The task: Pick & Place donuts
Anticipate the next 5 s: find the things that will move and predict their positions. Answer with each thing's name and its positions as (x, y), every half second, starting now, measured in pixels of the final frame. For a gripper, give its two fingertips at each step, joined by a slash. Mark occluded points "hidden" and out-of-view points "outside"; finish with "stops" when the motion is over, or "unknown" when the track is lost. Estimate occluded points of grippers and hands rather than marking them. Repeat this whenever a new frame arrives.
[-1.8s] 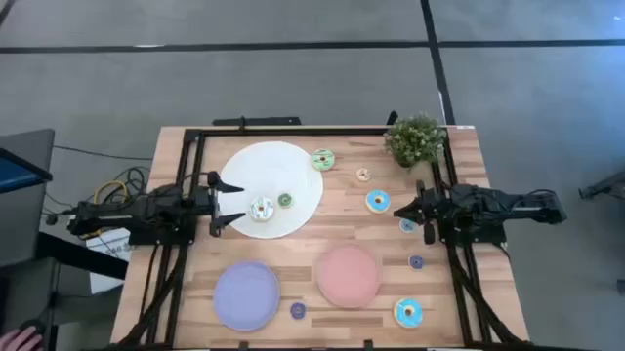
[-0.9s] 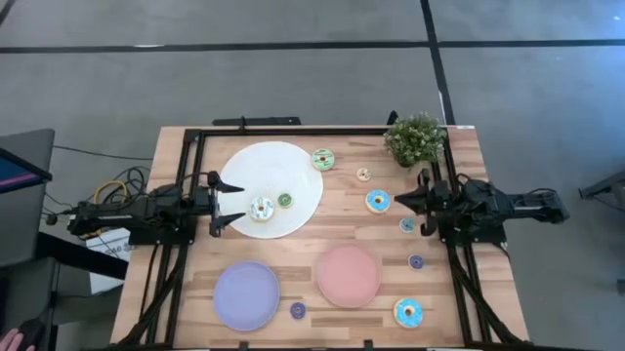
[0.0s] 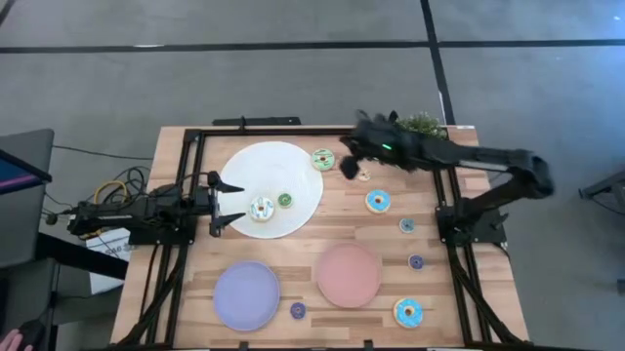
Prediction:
robot's right gripper: (338, 139)/(338, 139) (320, 159)/(324, 151) (317, 171)/(320, 159) (321, 166)/(324, 155) (325, 171)/(326, 159) (324, 169)/(323, 164) (329, 170)/(330, 165) (337, 183)/(343, 175) (327, 180)/(337, 171) (318, 177)/(333, 165) (318, 174)/(333, 163)

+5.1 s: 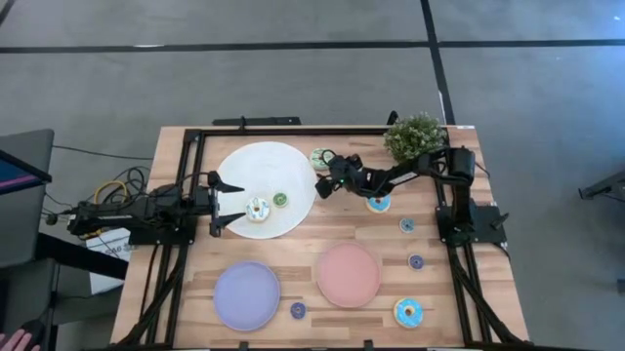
large green striped donut: (320, 159) (319, 158) (316, 156) (312, 155) (311, 155) (312, 155) (312, 154) (314, 152) (314, 152) (315, 151) (327, 179)
robot's right gripper: (319, 174)/(333, 162) (319, 169)/(335, 161) (313, 171)/(329, 162) (314, 167)/(327, 160) (316, 166)/(323, 162) (314, 168)/(319, 165) (313, 162)/(322, 157) (313, 161)/(326, 156) (317, 159)/(322, 158) (317, 159)/(321, 157) (324, 172)/(328, 169)

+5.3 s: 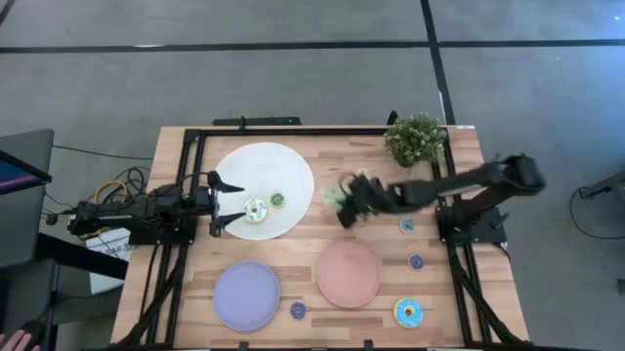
large green striped donut: (334, 196) (351, 239) (358, 261) stops
robot's left gripper: (245, 191)/(246, 213) (245, 191)/(246, 213) (245, 191)/(246, 213) (245, 191)/(246, 213) (245, 191)/(246, 213) (245, 191)/(246, 213) (245, 192)/(245, 212) (245, 190)/(245, 210) (242, 183)/(244, 199) (249, 178)/(259, 191) (274, 184)/(282, 201)
robot's right gripper: (341, 204)/(344, 201) (361, 252)/(363, 248) (366, 267)/(369, 263) (365, 269)/(369, 262) (370, 265)/(377, 254) (385, 232)/(391, 221) (382, 204)/(389, 196) (373, 203)/(379, 194) (373, 203)/(379, 195) (374, 201)/(379, 193) (375, 198)/(382, 190)

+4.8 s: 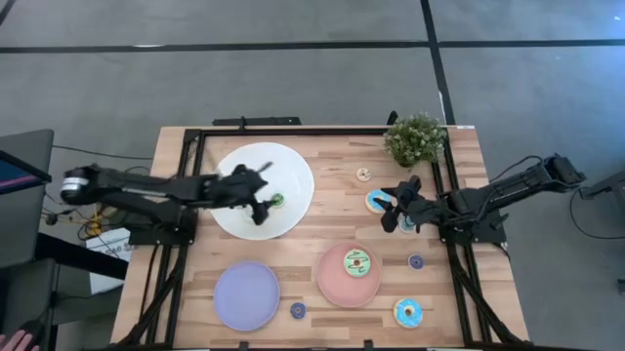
robot's left gripper: (270, 184)/(278, 201) (278, 187)/(284, 203) (274, 190)/(280, 206) (275, 190)/(282, 205) (273, 193)/(280, 209) (276, 194)/(283, 209) (279, 194)/(284, 206) (274, 195)/(280, 207) stops

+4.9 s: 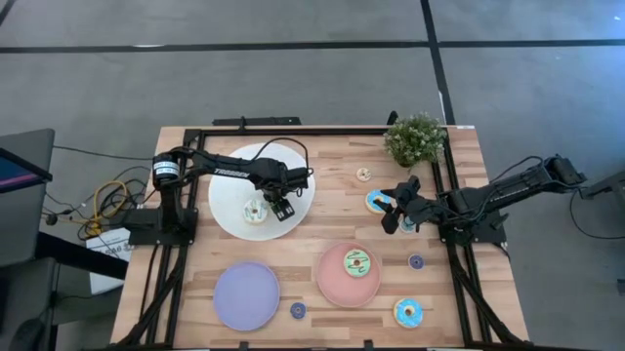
small green donut: (277, 204) (276, 203) hidden hidden hidden hidden hidden hidden hidden (244, 273) (244, 273)
robot's left gripper: (273, 196)/(279, 206) (272, 196)/(277, 205) (256, 207)/(261, 216) (242, 248)/(248, 258) (242, 263)/(249, 271) (241, 266)/(249, 276) (241, 265)/(249, 278) (256, 241)/(261, 256) (282, 239)/(283, 241) (266, 212)/(266, 212) (258, 202)/(258, 202)

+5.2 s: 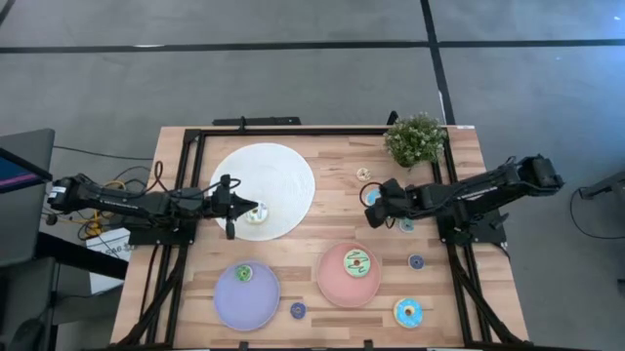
large blue sprinkled donut: (378, 201) (377, 200) (377, 200) (376, 199) (364, 211) (340, 246) (329, 265) stops
robot's right gripper: (373, 206)/(386, 199) (382, 198)/(396, 192) (378, 199)/(390, 194) (379, 196)/(386, 193) (365, 208)/(370, 206) (341, 244)/(345, 239) (332, 267)/(336, 261) (337, 266)/(342, 260) stops

